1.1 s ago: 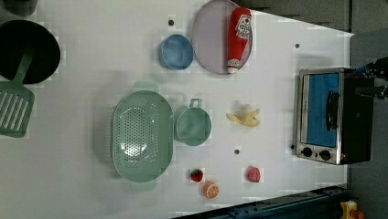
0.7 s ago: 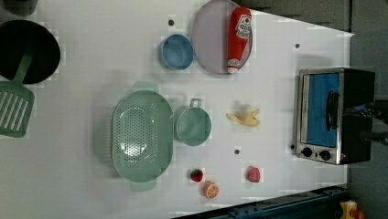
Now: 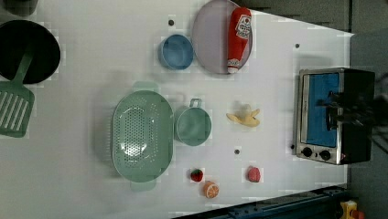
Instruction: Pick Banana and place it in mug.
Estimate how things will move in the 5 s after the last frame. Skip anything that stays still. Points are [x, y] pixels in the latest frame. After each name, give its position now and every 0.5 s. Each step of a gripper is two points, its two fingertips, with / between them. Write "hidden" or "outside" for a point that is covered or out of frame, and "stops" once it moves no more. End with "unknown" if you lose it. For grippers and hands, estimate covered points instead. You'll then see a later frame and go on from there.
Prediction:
peeled toy banana: [244, 117] [244, 117] [244, 117] [248, 119] [255, 119] [293, 114] [322, 115] [280, 130] [234, 132] [208, 132] [198, 133]
black robot gripper: [316, 103]/[334, 119] [261, 109]/[264, 111] [243, 116]/[246, 118] [240, 117]/[243, 119] [247, 118]/[251, 121] [288, 111]/[290, 114] [316, 109]/[318, 113] [272, 123]/[274, 126] [226, 124]/[228, 128] [204, 124]/[206, 126] [201, 122]/[204, 124]

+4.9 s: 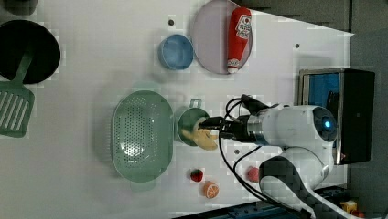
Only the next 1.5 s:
peeled toy banana: [201, 135] [188, 127] stops
black robot gripper: [198, 125]/[201, 127] [210, 111]/[214, 113] [290, 98]/[310, 117] outside

